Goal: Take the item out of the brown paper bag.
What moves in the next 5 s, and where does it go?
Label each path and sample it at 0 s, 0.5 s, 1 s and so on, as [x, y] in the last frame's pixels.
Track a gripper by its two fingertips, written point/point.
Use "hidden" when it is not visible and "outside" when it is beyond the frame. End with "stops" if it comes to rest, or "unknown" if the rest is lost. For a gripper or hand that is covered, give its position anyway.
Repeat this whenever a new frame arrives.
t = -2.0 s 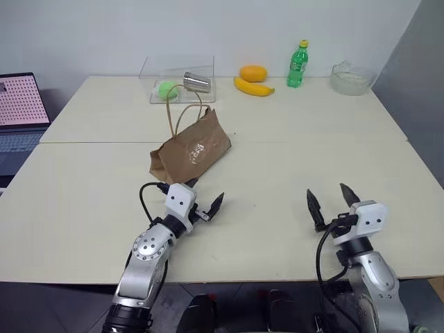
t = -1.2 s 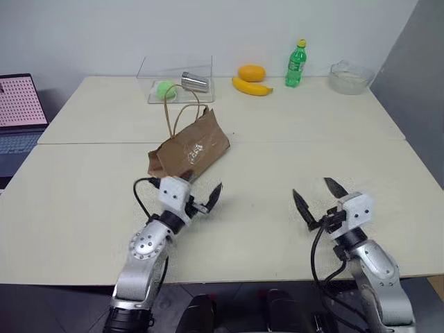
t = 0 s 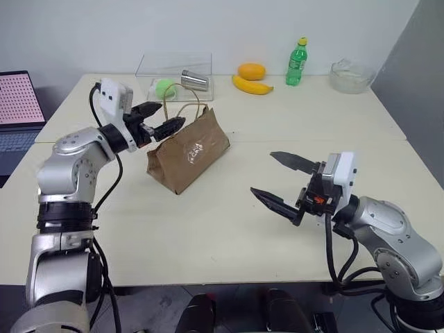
brown paper bag: [189, 151] [189, 151] [188, 150] [206, 143] [228, 136] [229, 136] [243, 149] [242, 148] [242, 142] stops
left gripper: [162, 104]/[185, 118] [173, 89]/[186, 100] [187, 91]/[191, 94] [211, 83]/[214, 86] [237, 71]/[239, 76] [247, 77]/[248, 80] [258, 96]/[259, 99] [255, 94]/[256, 96] [250, 87]/[252, 95] [238, 89]/[244, 116] [222, 96]/[233, 127]
right gripper: [250, 187]/[270, 153] [251, 189]/[271, 154] [252, 194]/[272, 159] [260, 196]/[282, 161] [270, 197]/[293, 162] [279, 192]/[308, 163] [281, 189]/[312, 161] [281, 189]/[312, 163] [278, 190]/[310, 164] [277, 189]/[308, 163] [275, 187]/[304, 162]

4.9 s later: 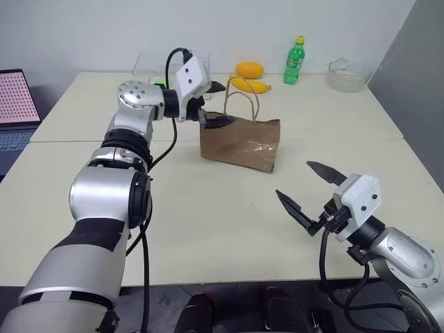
brown paper bag: [239, 140] [238, 140] [239, 139] [239, 138] [239, 136] [239, 137] [237, 138] [236, 138] [234, 149] [231, 172] [234, 177]
left gripper: [226, 88]/[236, 119] [207, 129]/[221, 158] [194, 162]/[213, 188] [198, 170]/[217, 198] [205, 175]/[222, 203] [205, 166]/[225, 195] [206, 151]/[229, 178] [207, 148]/[231, 176] [201, 163]/[221, 196] [183, 161]/[200, 195] [193, 189]/[196, 226]
right gripper: [275, 189]/[306, 162] [273, 179]/[296, 160] [268, 170]/[280, 165] [265, 167]/[272, 165] [267, 163]/[273, 161] [264, 152]/[276, 145] [266, 121]/[282, 103] [269, 117]/[273, 114] [255, 148]/[257, 145] [252, 184]/[253, 181] [257, 214]/[264, 195]

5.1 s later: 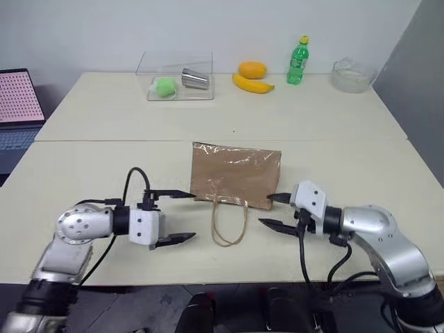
brown paper bag: [235, 177] [234, 177] [234, 177] [235, 177] [236, 171] [237, 167] [237, 164] [234, 155] [242, 151] [243, 159] [240, 167]
left gripper: [196, 196]/[196, 234] [212, 190]/[212, 225] [225, 193]/[225, 218] [239, 196]/[239, 212] [254, 176]/[254, 179] [260, 168]/[260, 171] [268, 164]/[269, 167] [246, 109]/[246, 112] [267, 64]/[268, 67] [271, 105]/[271, 109] [277, 122]/[277, 126]
right gripper: [258, 219]/[266, 196] [255, 236]/[263, 211] [257, 238]/[265, 213] [260, 240]/[267, 215] [246, 242]/[253, 217] [226, 232]/[233, 211] [239, 221]/[241, 218] [229, 214]/[231, 212] [239, 224]/[241, 221] [258, 236]/[271, 212] [245, 198]/[262, 159]

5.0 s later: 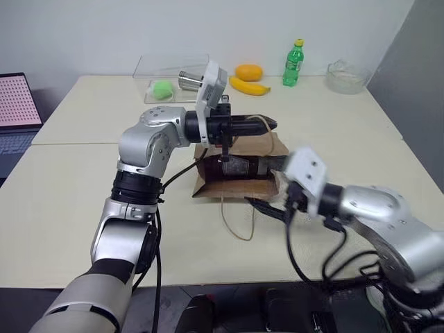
brown paper bag: [240, 167] [241, 167] [241, 168] [239, 165] [240, 164] [240, 167] [238, 165] [232, 157] [232, 155] stops
red ketchup bottle: [237, 166] [237, 165] [238, 164] [237, 162] [236, 163] [235, 167] [234, 164] [225, 158] [217, 157] [325, 99] [327, 142]
left gripper: [277, 122]/[277, 126] [275, 112]/[275, 115] [273, 99]/[273, 102] [271, 92]/[271, 95] [271, 91]/[271, 95] [271, 91]/[272, 94] [271, 89]/[271, 93] [263, 83]/[264, 87] stops
right gripper: [245, 198]/[262, 159] [238, 186]/[255, 158] [232, 183]/[246, 157] [228, 178]/[243, 152] [231, 176]/[244, 152] [236, 178]/[239, 154] [234, 176]/[239, 153] [232, 172]/[232, 145] [223, 182]/[216, 136] [313, 130]/[333, 96] [324, 162]/[338, 135]

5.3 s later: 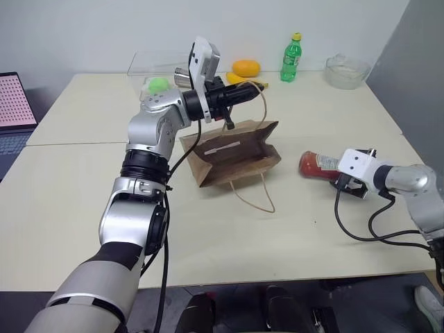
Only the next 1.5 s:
brown paper bag: [230, 153] [229, 146] [223, 139] [221, 137]
left gripper: [264, 85]/[264, 89] [254, 86]/[254, 89] [224, 77]/[232, 98] [196, 70]/[210, 101]
right gripper: [330, 182]/[341, 159] [296, 184]/[320, 159] [263, 178]/[293, 157] [257, 176]/[284, 154]

